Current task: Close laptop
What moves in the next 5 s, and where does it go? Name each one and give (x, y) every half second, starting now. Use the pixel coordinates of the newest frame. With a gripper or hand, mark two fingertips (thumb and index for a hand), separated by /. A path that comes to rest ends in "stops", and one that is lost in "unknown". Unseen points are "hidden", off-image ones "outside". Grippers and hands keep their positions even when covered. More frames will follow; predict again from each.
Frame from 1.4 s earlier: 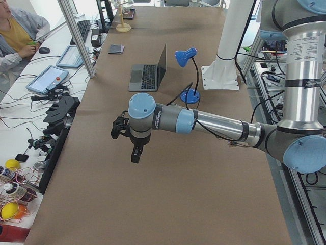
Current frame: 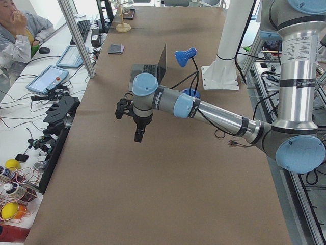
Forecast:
left gripper: (138, 142)/(138, 141) (151, 112)/(151, 111) (165, 81)/(165, 80) (172, 70)/(172, 69) (171, 69)/(171, 68) (170, 69)/(170, 68) (170, 70)/(170, 69) (168, 70)/(168, 69) (156, 71)/(156, 70) (145, 72)/(145, 71) (140, 75)/(140, 74)
right gripper: outside outside (169, 23)/(169, 22) (174, 28)/(174, 27) (176, 36)/(176, 35) (174, 39)/(174, 38) (171, 41)/(171, 40) (168, 43)/(168, 42) (158, 44)/(158, 43) (148, 46)/(148, 45) (143, 50)/(143, 49)
hand on the left: (15, 13)/(17, 11) (15, 14)/(17, 11) (14, 15)/(17, 12) (14, 15)/(17, 11) (14, 15)/(17, 12) (14, 16)/(18, 12) (14, 16)/(18, 13) (14, 16)/(18, 14) (9, 18)/(10, 15) (4, 20)/(2, 17) (4, 20)/(2, 17)

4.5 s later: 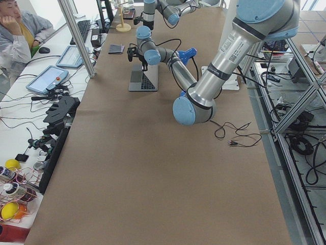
left gripper: (145, 71)/(145, 70) (140, 75)/(140, 74) (136, 80)/(136, 79) (133, 85)/(133, 84) (133, 86)/(133, 85) (131, 85)/(131, 84) (129, 95)/(129, 94) (126, 114)/(127, 113) (124, 131)/(126, 130) (125, 141)/(126, 140) (126, 148)/(127, 147)
right gripper: (148, 45)/(148, 44) (144, 50)/(144, 49) (139, 56)/(139, 55) (135, 62)/(135, 61) (134, 63)/(134, 62) (135, 50)/(135, 49) (140, 36)/(140, 35) (150, 20)/(150, 19) (157, 7)/(158, 7) outside outside

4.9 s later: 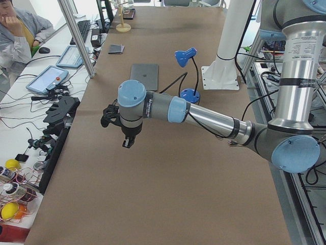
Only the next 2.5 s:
left gripper: (126, 148)/(127, 146) (127, 151)/(128, 150) (129, 155)/(130, 154) (131, 159)/(131, 158) stops
hand on the left: (5, 20)/(5, 17) (9, 23)/(9, 18) (10, 24)/(11, 20) (11, 25)/(12, 21) (22, 30)/(26, 30) (30, 34)/(36, 37)

